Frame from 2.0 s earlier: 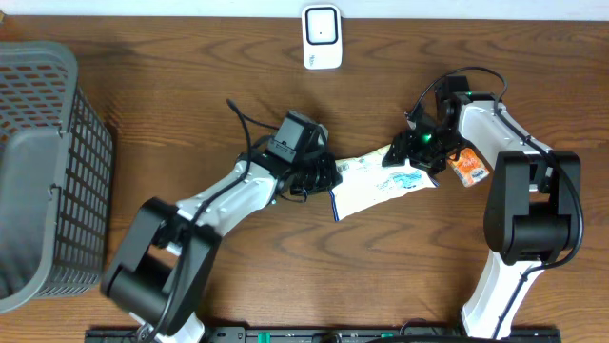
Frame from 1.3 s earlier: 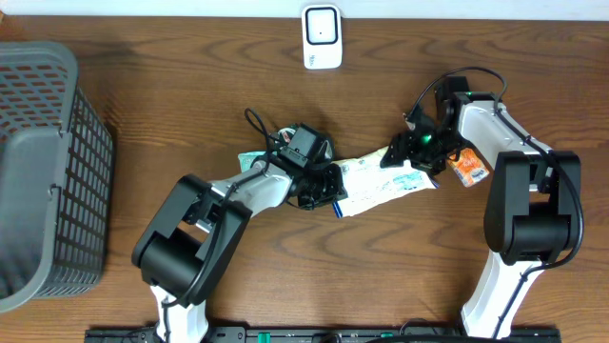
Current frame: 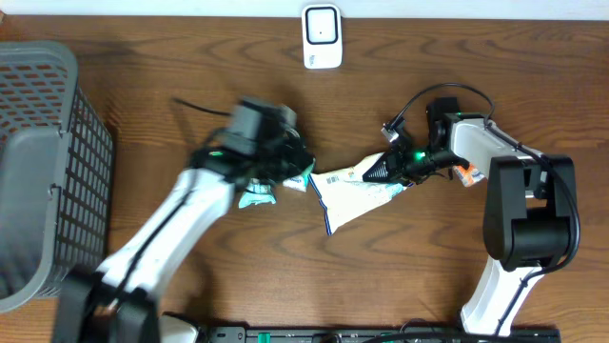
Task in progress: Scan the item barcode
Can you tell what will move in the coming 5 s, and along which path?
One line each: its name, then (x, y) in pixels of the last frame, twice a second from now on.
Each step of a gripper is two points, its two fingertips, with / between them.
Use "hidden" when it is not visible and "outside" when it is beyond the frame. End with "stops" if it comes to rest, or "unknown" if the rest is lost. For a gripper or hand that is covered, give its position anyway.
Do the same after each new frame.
white and yellow snack bag: (360, 192) (375, 143) (363, 89) (350, 34) hidden hidden (343, 18) (376, 38) (409, 58) (500, 127) (508, 147)
left gripper: (306, 151)/(310, 166) (244, 136)/(250, 152) (216, 136)/(223, 153) (188, 136)/(196, 153) (179, 136)/(187, 153) stops
right gripper: (363, 178)/(369, 182) (384, 129)/(387, 133) (371, 82)/(374, 88) (358, 36)/(360, 42) (325, 2)/(331, 2) (322, 6)/(328, 6) (329, 14)/(335, 15) (374, 37)/(378, 41) (419, 59)/(422, 67) (515, 125)/(519, 131) (526, 140)/(542, 162)

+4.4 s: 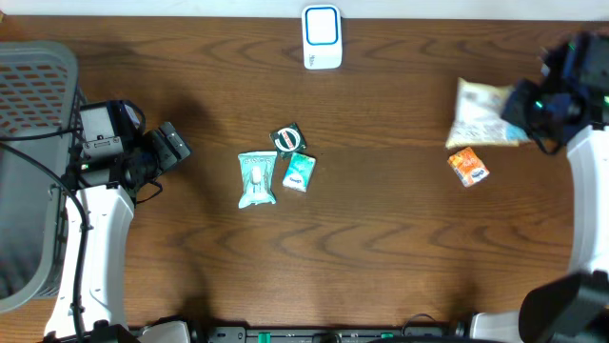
white and yellow snack bag: (487, 116) (514, 147) (497, 146) stops
small teal tissue pack: (299, 171) (299, 171) (299, 171) (299, 171) (299, 171) (310, 173) (330, 176) (349, 179) (349, 178) (348, 178) (346, 165)
right gripper: (501, 112)/(504, 118) (532, 143)/(544, 160) (472, 127)/(493, 154) (367, 115)/(379, 131) (317, 150)/(329, 160) (311, 167)/(323, 176) (327, 168)/(338, 177) (344, 169)/(354, 178) (349, 167)/(353, 183) (354, 166)/(352, 188) (353, 159)/(351, 178)

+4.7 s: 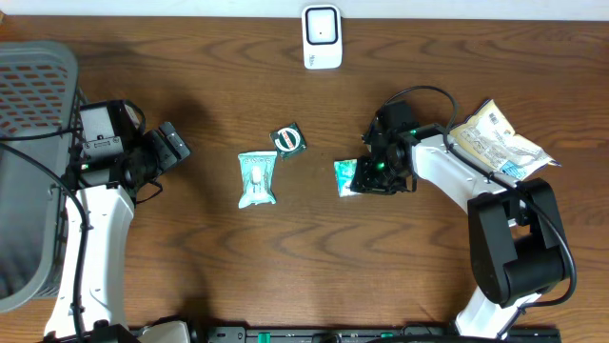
small teal tissue pack: (348, 177) (345, 157) (342, 138) (342, 120) (348, 107) (351, 89) (350, 73) hidden (325, 14) stops
right gripper: (356, 166)/(352, 190) (352, 154)/(351, 171) (348, 143)/(350, 151) (347, 131)/(351, 135) (351, 119)/(355, 123) (354, 100)/(358, 105) (338, 54)/(345, 56) (316, 11)/(327, 11) (317, 14)/(329, 17) stops

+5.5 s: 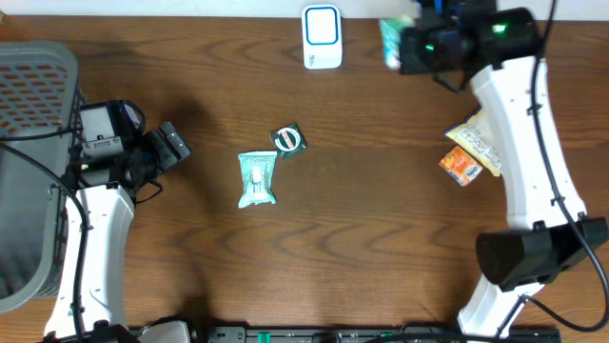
small teal tissue pack: (396, 42) (466, 140) (469, 166) (469, 166) (469, 166) (469, 166) (469, 166) (469, 166) (469, 166) (469, 166) hidden
dark green box with round white logo: (288, 140) (288, 140) (288, 140) (288, 140) (289, 140) (302, 136) (323, 129) (309, 136) (307, 138) (311, 143) (323, 147)
right gripper: (400, 42)/(401, 55) (462, 128)/(475, 140) (402, 112)/(422, 123) (314, 117)/(326, 129) (284, 133)/(292, 147) (297, 129)/(303, 143) (317, 123)/(323, 136) (314, 127)/(319, 138) (313, 135)/(319, 144) (327, 137)/(331, 146) (341, 133)/(347, 150)

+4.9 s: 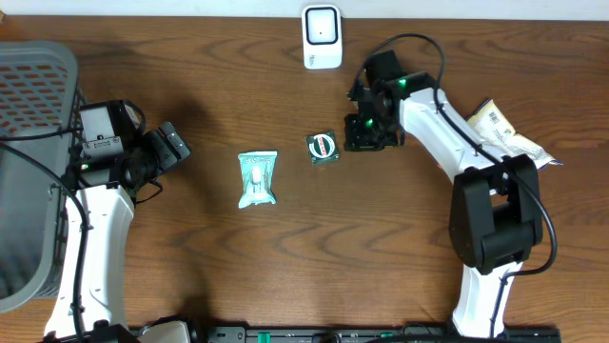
right gripper: (346, 132)/(346, 148) (322, 133)/(348, 157) (298, 134)/(349, 167) (300, 126)/(332, 172) (302, 127)/(330, 171) (305, 132)/(329, 156) (307, 142)/(334, 151) (309, 151)/(335, 158) (310, 153)/(333, 165) (311, 155)/(331, 171) (314, 160)/(330, 174)

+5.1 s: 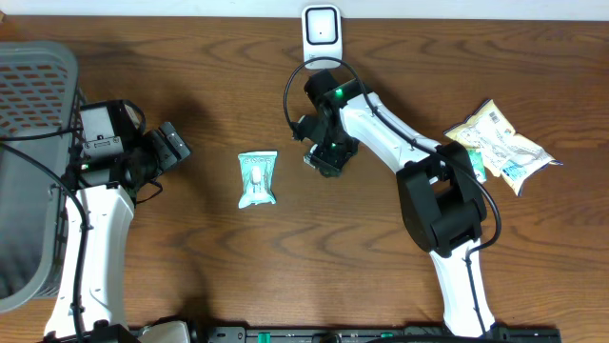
dark green box with round white logo: (323, 157) (306, 160) (299, 125) (324, 99) hidden hidden hidden hidden hidden hidden hidden
right gripper: (314, 161)/(329, 174) (305, 163)/(313, 175) (300, 135)/(305, 144) (323, 101)/(326, 110) (321, 53)/(326, 58) (319, 6)/(326, 5) (322, 10)/(330, 10) (332, 11)/(341, 11) (332, 11)/(341, 11) (329, 11)/(337, 11) (326, 11)/(335, 11)

